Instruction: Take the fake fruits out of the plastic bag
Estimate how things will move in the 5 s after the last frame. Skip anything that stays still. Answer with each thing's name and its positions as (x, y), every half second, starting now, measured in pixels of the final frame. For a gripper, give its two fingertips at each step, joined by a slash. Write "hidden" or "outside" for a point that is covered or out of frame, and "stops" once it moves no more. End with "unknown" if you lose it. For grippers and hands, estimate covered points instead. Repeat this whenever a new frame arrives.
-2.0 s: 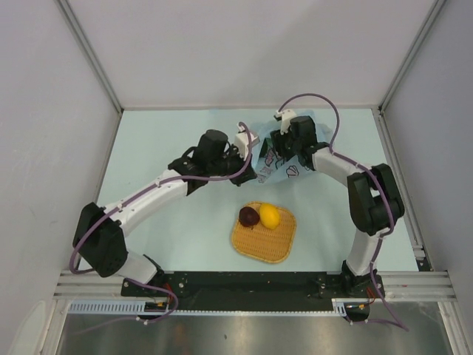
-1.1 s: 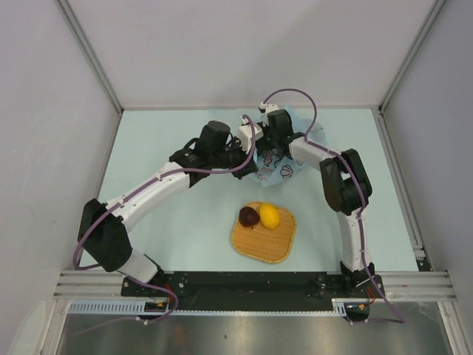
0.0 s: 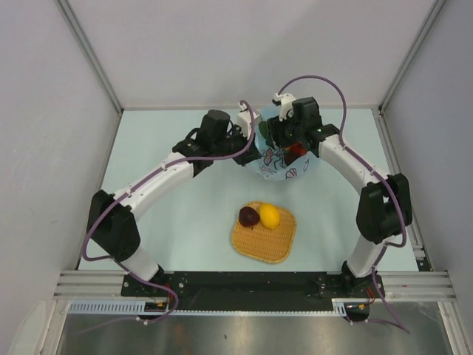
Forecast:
light blue plastic bag: (287, 146) (289, 144) (289, 145) (289, 147) (289, 149) (289, 149) (291, 142) (290, 154) (285, 154) (291, 153) (302, 158)
dark green avocado: (268, 131) (287, 168) (292, 239) (289, 230) (285, 225) stops
small dark red fig: (290, 157) (291, 158) (291, 158) (291, 158) (291, 158) (291, 158) hidden (286, 162) (286, 162) (286, 162) (290, 167)
bunch of red berries: (294, 145) (291, 143) (291, 143) (291, 143) (290, 143) (290, 143) hidden (294, 154) (294, 153) (293, 154) (298, 160)
robot's left gripper: (261, 156)/(261, 156) (262, 152)/(262, 152) (263, 156)/(263, 156) (263, 161)/(263, 161) (262, 163)/(262, 163) (262, 163)/(262, 163) (266, 155)/(266, 155) (261, 170)/(261, 170) (259, 180)/(259, 180) (262, 173)/(262, 173) (262, 169)/(262, 169)
robot's right gripper: (268, 142)/(279, 137) (292, 181)/(300, 169) (303, 243)/(299, 227) (298, 236)/(291, 223) (296, 231)/(283, 211) (305, 209)/(302, 184) (275, 149)/(275, 149) (322, 163)/(323, 163) (314, 160)/(316, 159) (288, 159)/(289, 158) (334, 159)/(336, 159)

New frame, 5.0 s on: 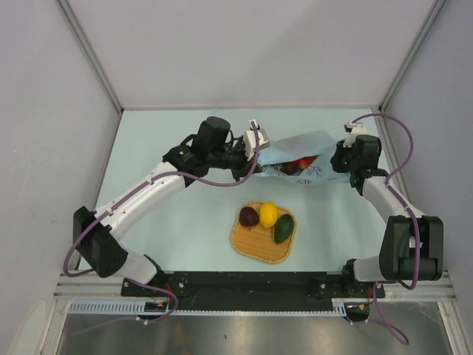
light blue plastic bag: (303, 158) (302, 160) (291, 158) (284, 153) (282, 154) (283, 150) (284, 147) (285, 145) (293, 155) (295, 155) (290, 160)
green apple: hidden (273, 155) (265, 154) (261, 152) hidden hidden hidden (276, 194) (273, 196) (273, 197) (274, 233)
bunch of red berries: (299, 160) hidden hidden hidden hidden hidden hidden (288, 152) stops
robot's left gripper: (262, 170)/(262, 170) (256, 167)/(256, 167) (255, 169)/(255, 169) (257, 172)/(257, 172) (255, 174)/(255, 174) (249, 160)/(249, 160) (248, 146)/(248, 146) (253, 138)/(262, 148) (259, 169)/(259, 175) (263, 175)/(263, 182) (254, 150)/(257, 158)
robot's right gripper: (331, 160)/(332, 160) (276, 163)/(279, 161) (255, 156)/(275, 148) (252, 147)/(270, 135) (257, 149)/(270, 137) (249, 134)/(266, 122) (263, 177)/(274, 160) (268, 203)/(271, 180) (266, 203)/(266, 186) (266, 204)/(266, 187) (270, 241)/(266, 227)

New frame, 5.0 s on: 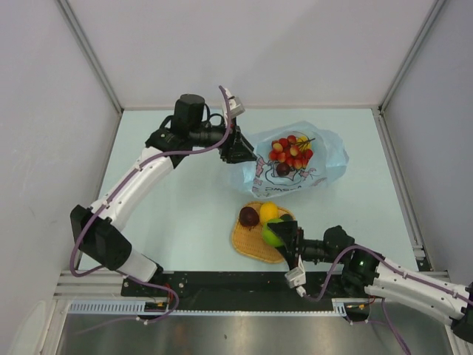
light blue plastic bag: (290, 160) (290, 160) (290, 160) (290, 160) (289, 160) (288, 161) (288, 162) (289, 163) (283, 162) (280, 159) (280, 158)
green apple: (274, 233) (273, 242) (272, 249) (260, 238) (256, 234) stops
robot's left gripper: (254, 150)/(257, 158) (251, 157)/(254, 165) (248, 157)/(252, 166) (248, 156)/(252, 166) (237, 157)/(248, 169) (235, 162)/(246, 172) (237, 172)/(248, 182) (248, 178)/(248, 178) stops
robot's right gripper: (270, 241)/(266, 227) (269, 258)/(261, 245) (272, 260)/(263, 246) (277, 260)/(266, 244) (268, 217)/(269, 195) (283, 155)/(298, 137) (284, 165)/(297, 155) (283, 171)/(295, 163) (279, 173)/(290, 166) (274, 162)/(286, 155) (278, 163)/(290, 157)

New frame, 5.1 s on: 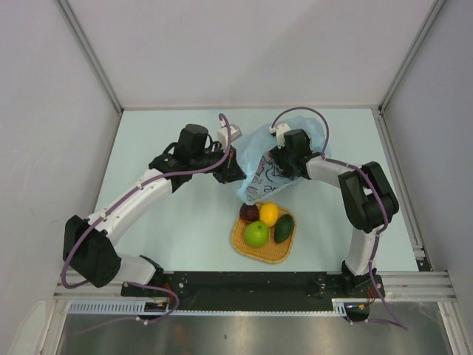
light blue plastic bag: (280, 158) (280, 158) (277, 160) (280, 160) (284, 159) (283, 160) (283, 160) (282, 161) (282, 161) (282, 151) (281, 137)
small dark red fig: hidden (283, 169) (275, 161) (278, 197) (279, 236) (278, 247) (274, 250) stops
bunch of red berries: (290, 152) (290, 152) (288, 152) (289, 152) (290, 152) (291, 152) (291, 152) (291, 152) (292, 152) (286, 150) (280, 144)
robot's left gripper: (246, 177)/(246, 177) (246, 177)/(246, 177) (246, 176)/(246, 176) (249, 179)/(249, 179) (256, 186)/(256, 186) (257, 193)/(257, 193) (255, 193)/(255, 193) (248, 187)/(252, 192) (245, 183)/(254, 199) (253, 190)/(258, 195) (261, 97)/(261, 97)
robot's right gripper: (278, 163)/(290, 157) (282, 165)/(285, 163) (271, 155)/(274, 151) (268, 195)/(270, 189) (273, 232)/(273, 227) (273, 247)/(273, 242) (271, 247)/(272, 228) (291, 156)/(305, 143) (327, 146)/(348, 140) (323, 151)/(324, 151) (309, 88)/(309, 88)

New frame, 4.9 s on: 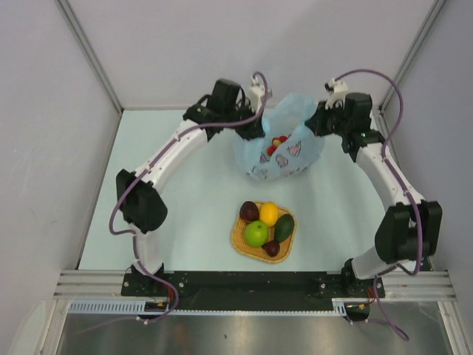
light blue plastic bag: (280, 141) (281, 125) (281, 148) (281, 155) (283, 150) (288, 148) (287, 147) (282, 150) (261, 161) (254, 158) (275, 153)
bunch of red berries: (280, 148) (281, 133) (277, 141) (276, 149) (277, 152) (280, 150) (280, 150) (276, 151) (258, 169) (246, 171) (262, 166)
robot's left gripper: (264, 136)/(264, 136) (260, 100)/(260, 100) (250, 183)/(250, 183) (257, 155)/(257, 155) (256, 159)/(256, 159) (257, 158)/(257, 158) (263, 166)/(263, 166) (264, 170)/(264, 170) (255, 171)/(255, 171) (224, 170)/(224, 170) (239, 164)/(239, 164)
robot's right gripper: (307, 123)/(307, 123) (327, 77)/(327, 77) (316, 170)/(327, 161) (272, 165)/(272, 164) (271, 152)/(271, 152) (294, 139)/(302, 134) (286, 136)/(299, 136) (269, 134)/(269, 134) (242, 157)/(248, 152) (250, 151)/(256, 147) (313, 134)/(324, 132)

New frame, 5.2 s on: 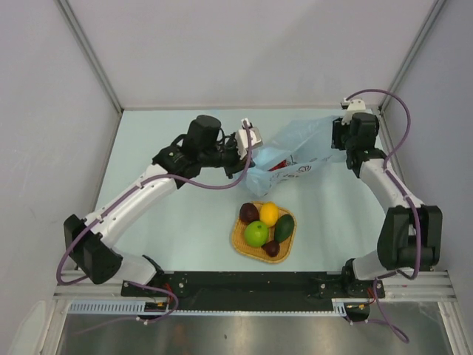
yellow pear: hidden (285, 152) (280, 147) (279, 147) (278, 148) (286, 139) (299, 134) (295, 152) (282, 161) (281, 176) (282, 216)
robot's left gripper: (255, 165)/(255, 165) (242, 168)/(242, 168) (237, 178)/(237, 178) (241, 180)/(241, 180) (242, 181)/(242, 181) (244, 181)/(244, 181) (248, 161)/(248, 161) (247, 146)/(247, 146) (249, 148)/(249, 148) stops
robot's right gripper: (334, 135)/(344, 134) (294, 154)/(304, 152) (285, 138)/(292, 138) (280, 138)/(290, 139) (277, 140)/(287, 141) (285, 131)/(292, 131) (292, 128)/(298, 127) (293, 151)/(299, 148) (283, 154)/(287, 147) (272, 182)/(274, 172) (273, 221)/(272, 213)

